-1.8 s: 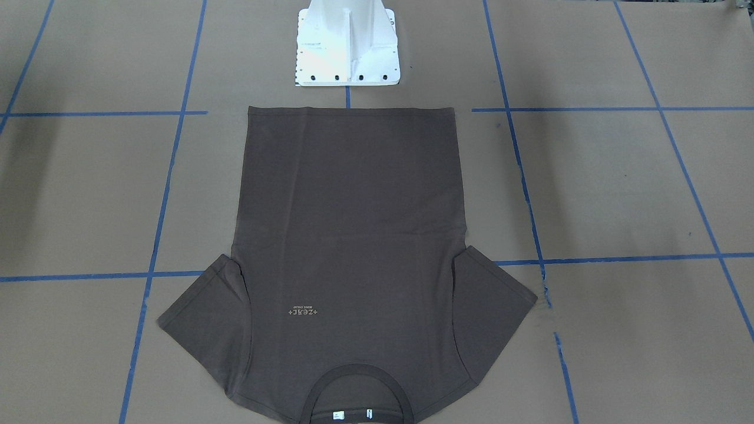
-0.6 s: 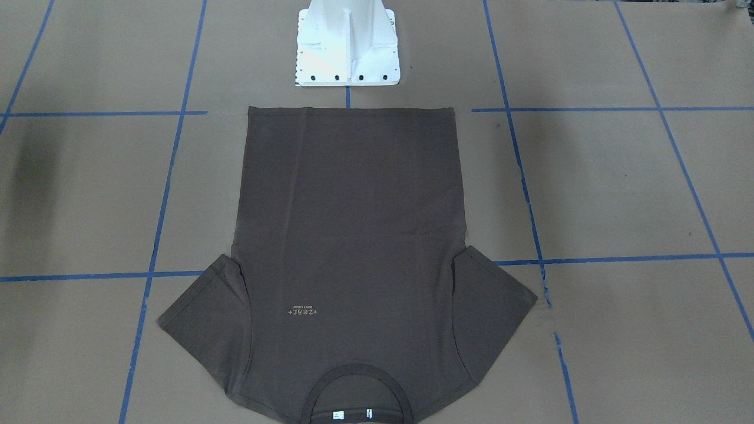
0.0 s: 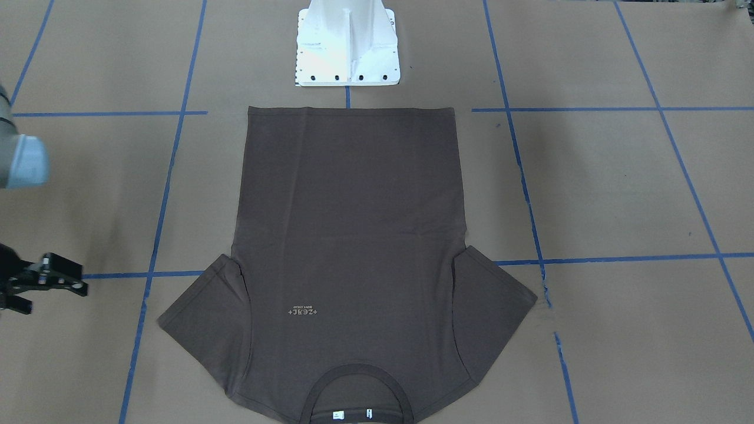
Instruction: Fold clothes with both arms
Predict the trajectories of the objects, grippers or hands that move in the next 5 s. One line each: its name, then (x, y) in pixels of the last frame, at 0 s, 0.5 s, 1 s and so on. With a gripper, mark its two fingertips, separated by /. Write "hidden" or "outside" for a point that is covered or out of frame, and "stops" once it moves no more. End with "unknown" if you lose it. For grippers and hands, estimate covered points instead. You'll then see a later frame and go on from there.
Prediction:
robot's right gripper: (83, 291)/(31, 307) (176, 315)/(128, 324) (184, 314)/(138, 320) (184, 312)/(139, 317) (185, 313)/(145, 317) (176, 315)/(160, 317) (183, 319)/(180, 320) (224, 319)/(223, 320) (280, 310)/(280, 310) (295, 306)/(284, 310) (302, 286)/(261, 295)

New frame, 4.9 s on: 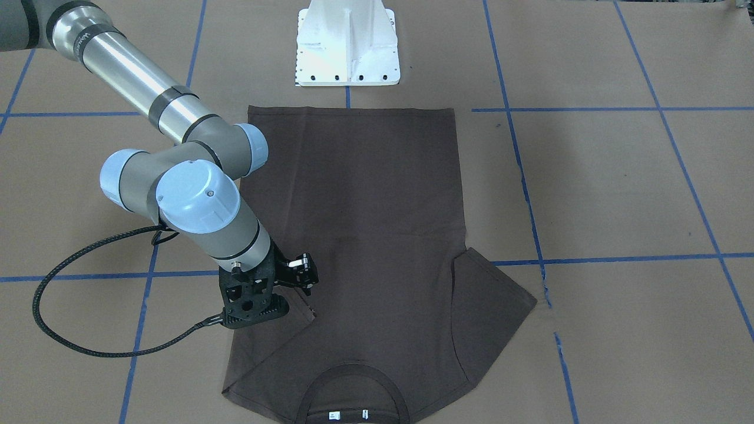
robot's left gripper: outside (713, 235)/(663, 228) (584, 262)/(542, 263) (559, 295)/(519, 298) (544, 300)/(505, 303) (544, 301)/(509, 304) (536, 305)/(516, 306) (519, 307)/(518, 307) (481, 309)/(480, 309) (428, 301)/(427, 301) (398, 297)/(397, 297)
robot's right gripper: (304, 293)/(268, 302) (246, 244)/(195, 247) (209, 218)/(158, 221) (210, 218)/(159, 220) stops

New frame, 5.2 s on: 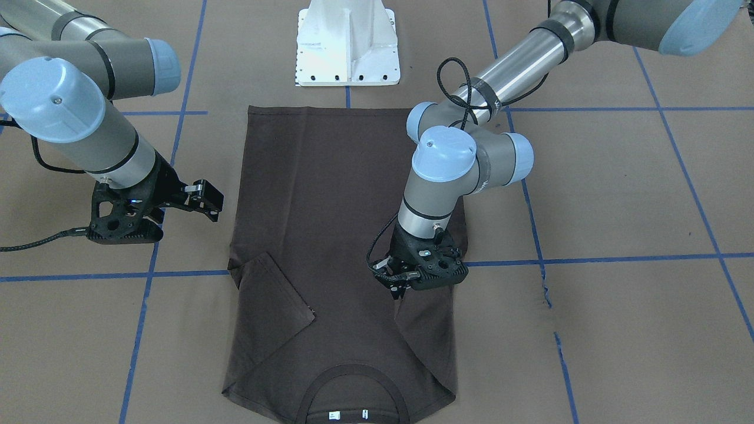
robot's left gripper: (396, 296)/(395, 297) (407, 286)/(380, 288) (448, 241)/(404, 238) (465, 224)/(421, 219) (466, 223)/(421, 218) (466, 223)/(421, 218) (466, 223)/(421, 218) (466, 223)/(421, 218) (466, 223)/(422, 218) (464, 175)/(425, 173) (454, 117)/(423, 124)
robot's right gripper: (215, 217)/(165, 219) (216, 215)/(168, 217) (236, 180)/(195, 179) (263, 142)/(227, 138) (265, 126)/(231, 120) (265, 118)/(231, 113) (267, 115)/(235, 110) (259, 114)/(247, 112) (255, 111)/(254, 111) (259, 105)/(258, 104) (263, 103)/(262, 103)

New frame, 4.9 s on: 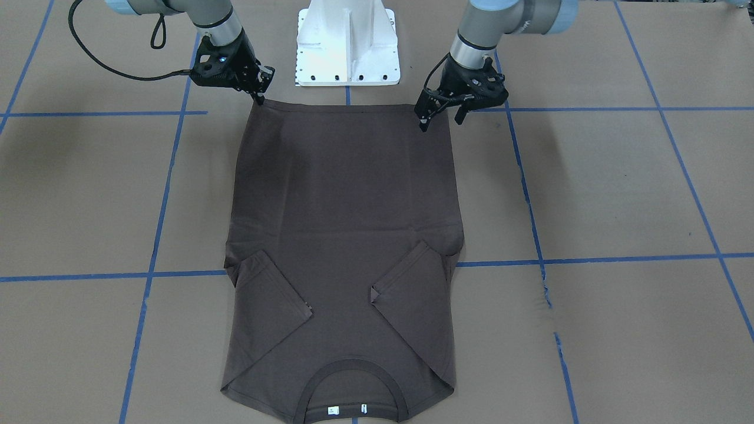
dark brown T-shirt: (343, 261) (343, 261) (343, 261) (343, 261) (344, 260) (345, 258) (348, 238) (350, 206) (351, 198) (352, 221) (353, 243)
robot's left gripper: (455, 124)/(423, 130) (452, 104)/(425, 115) (453, 106)/(427, 116) (454, 108)/(431, 118) (446, 114)/(438, 117) (441, 111)/(440, 112) (442, 82)/(441, 82) (440, 41)/(439, 41) (443, 54)/(442, 54) (461, 123)/(460, 123) (482, 202)/(481, 202)
robot's right gripper: (262, 103)/(261, 103) (264, 103)/(263, 103) (265, 102)/(264, 102) (265, 102)/(264, 102) (264, 103)/(263, 103) (263, 102)/(262, 102) (261, 75)/(259, 75) (252, 39)/(250, 40) (247, 71)/(245, 71) (234, 152)/(233, 152) (223, 223)/(221, 223)

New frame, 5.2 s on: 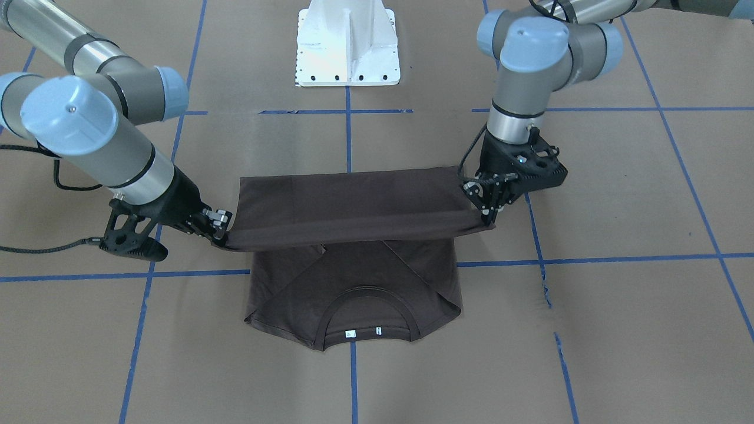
dark brown T-shirt: (353, 251) (352, 257) (352, 259) (352, 259) (353, 259) (353, 259) (353, 259) (353, 259) (353, 259) (347, 251) (335, 238)
robot's left gripper: (488, 224)/(487, 224) (491, 271)/(489, 271) (492, 291)/(490, 291) (484, 294)/(483, 294) (488, 293)/(470, 297) (496, 285)/(453, 294) (491, 277)/(448, 284) (490, 274)/(447, 281) stops
robot's right gripper: (223, 242)/(222, 242) (227, 280)/(226, 280) (225, 299)/(223, 298) (228, 300)/(227, 300) (240, 300)/(225, 297) (252, 271)/(211, 266) (258, 215)/(220, 213) (263, 198)/(225, 196) (264, 194)/(230, 192) (253, 193)/(247, 193) (242, 164)/(241, 164)

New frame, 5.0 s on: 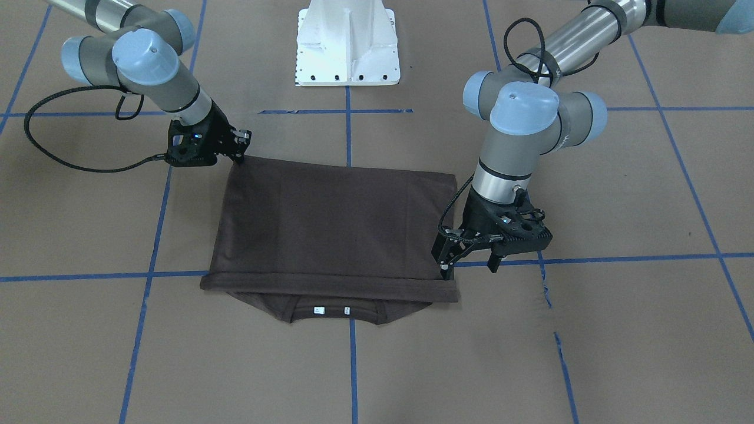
dark brown T-shirt: (335, 237) (312, 201) (290, 166) (278, 147) (278, 147) (278, 147) (278, 147) (278, 149) (281, 153) (301, 168) (322, 192)
robot's left gripper: (489, 271)/(445, 277) (484, 267)/(441, 273) (469, 245)/(427, 250) (425, 154)/(390, 161) (400, 128)/(374, 138) (402, 134)/(380, 144) (400, 138)/(386, 144) (395, 144)/(395, 144) (400, 150)/(400, 151) (422, 181)/(421, 182) (440, 236)/(439, 236)
robot's right gripper: (240, 158)/(239, 158) (225, 69)/(224, 69) (241, 45)/(223, 46) (250, 69)/(214, 72) (251, 87)/(215, 90) (255, 87)/(220, 91) (255, 88)/(220, 91) (255, 88)/(220, 92) (255, 90)/(219, 93) (256, 90)/(220, 93) (258, 95)/(222, 98)

